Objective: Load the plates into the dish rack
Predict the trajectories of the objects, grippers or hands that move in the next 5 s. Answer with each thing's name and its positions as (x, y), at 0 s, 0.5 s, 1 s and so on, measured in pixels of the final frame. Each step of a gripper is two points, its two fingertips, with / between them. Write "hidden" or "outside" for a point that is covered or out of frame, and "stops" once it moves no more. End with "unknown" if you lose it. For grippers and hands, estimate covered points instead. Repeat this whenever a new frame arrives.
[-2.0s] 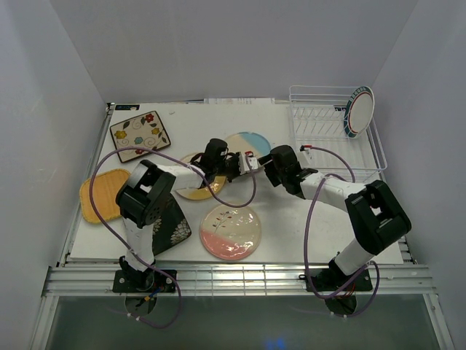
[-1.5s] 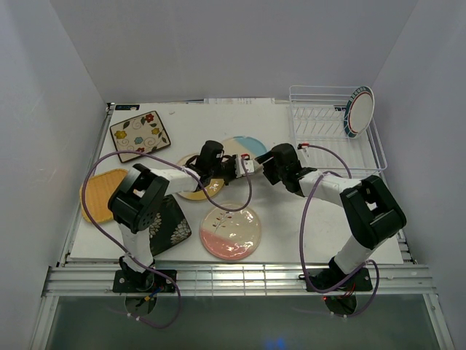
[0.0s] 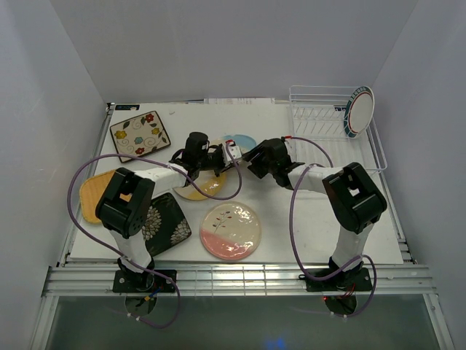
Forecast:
blue and cream round plate: (234, 152) (234, 153) (230, 150) (231, 149) (231, 148) (231, 153) (231, 147) (246, 132) (265, 117) (291, 107) (319, 98)
left gripper: (232, 160)/(234, 166) (232, 162)/(233, 168) (230, 163)/(232, 168) (224, 151)/(231, 163) (217, 135)/(231, 155) (209, 145)/(227, 167) (205, 146)/(223, 163) stops
right gripper: (242, 156)/(248, 167) (240, 157)/(246, 165) (238, 155)/(241, 159) (239, 153)/(241, 157) (239, 151)/(241, 154) (242, 155)/(243, 158) (244, 147)/(246, 150) (257, 132)/(258, 137) (273, 116)/(274, 121) (299, 106)/(299, 111) (327, 97)/(325, 103)

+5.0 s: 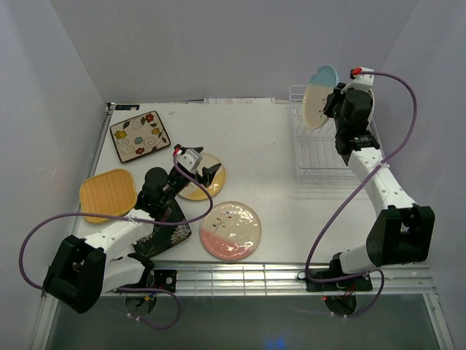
blue and cream round plate: (321, 97) (345, 95) (352, 103) (356, 101) (361, 103) (359, 109) (357, 111) stops
right gripper: (328, 96)/(327, 102) (351, 97)/(348, 104) (359, 102)/(356, 109) (363, 102)/(360, 109) (365, 106)/(363, 111) (363, 111)/(361, 116) (363, 112)/(361, 118) (362, 112)/(360, 118) (361, 106)/(359, 115) (362, 101)/(362, 112) (356, 102)/(363, 110)

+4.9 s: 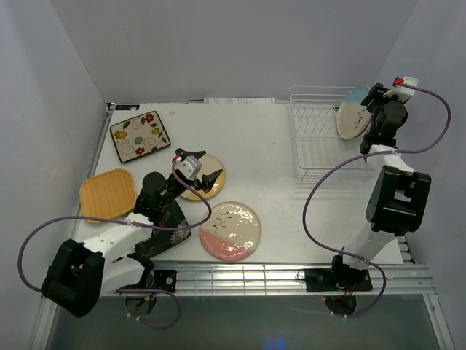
yellow and cream round plate: (199, 176) (199, 176) (199, 176) (199, 176) (199, 176) (199, 176) (199, 176) (199, 176) (203, 173) (208, 168) (213, 162)
left gripper: (206, 152)/(223, 170) (204, 151)/(223, 170) (204, 152)/(223, 171) (206, 154)/(224, 173) (209, 157)/(226, 175) (214, 159)/(228, 174) (223, 161)/(235, 173) (227, 164)/(237, 172) (229, 165)/(238, 172) stops
right gripper: (363, 101)/(369, 109) (331, 104)/(340, 112) (305, 128)/(316, 138) (291, 149)/(303, 157) (280, 170)/(292, 176) (272, 184)/(285, 189) (264, 182)/(279, 188) (263, 181)/(277, 186) (262, 180)/(276, 185) (260, 178)/(274, 183) (259, 176)/(272, 181)

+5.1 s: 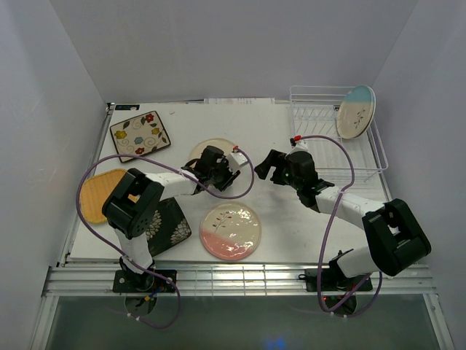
yellow and cream round plate: (215, 161) (215, 160) (213, 163) (216, 166) (221, 170) (221, 172) (221, 173) (224, 173) (228, 171) (234, 168) (244, 159)
left gripper: (232, 166)/(240, 173) (233, 169)/(236, 174) (232, 173)/(234, 177) (228, 177)/(231, 181) (230, 181)/(232, 185) (231, 183)/(233, 187) (231, 184)/(233, 189) (229, 180)/(233, 187) (224, 170)/(232, 181) (219, 161)/(227, 173) (215, 159)/(224, 168)
right gripper: (258, 176)/(272, 180) (259, 174)/(272, 179) (259, 174)/(272, 180) (250, 171)/(265, 179) (246, 169)/(257, 177) (244, 169)/(252, 176) (243, 169)/(247, 174) (242, 168)/(244, 172) (242, 166)/(244, 170) (245, 164)/(247, 167) (254, 153)/(255, 157)

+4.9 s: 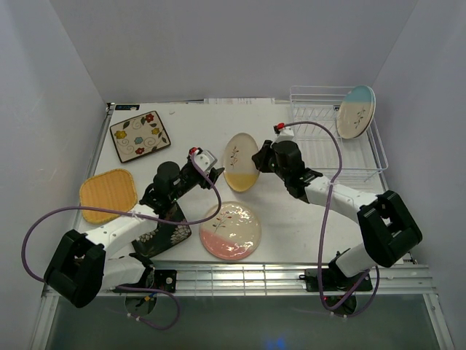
yellow and cream round plate: (242, 162) (258, 138) (287, 108) (307, 102) (324, 91) (336, 90) (343, 92) (349, 96) (354, 100) (349, 107) (346, 112)
right gripper: (252, 157)/(253, 160) (267, 133)/(268, 138) (297, 104)/(296, 110) (317, 97)/(317, 103) (334, 87)/(334, 93) (345, 86)/(345, 92) (351, 88)/(351, 95) (356, 91)/(355, 98) (359, 95)/(358, 101) (356, 100)/(354, 106) (355, 103)/(353, 109)

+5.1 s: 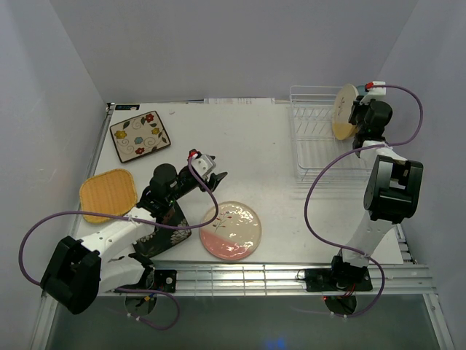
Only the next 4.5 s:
left gripper: (215, 157)/(227, 173) (215, 157)/(228, 173) (214, 156)/(229, 173) (216, 159)/(229, 177) (219, 163)/(231, 182) (234, 181)/(242, 203) (245, 198)/(246, 227) (248, 209)/(247, 242) (249, 216)/(252, 246) (252, 226)/(256, 251)
right gripper: (355, 103)/(352, 109) (354, 103)/(355, 111) (353, 108)/(359, 114) (334, 113)/(342, 121) (304, 119)/(313, 128) (284, 150)/(293, 157) (278, 164)/(288, 170) (279, 166)/(289, 172) stops

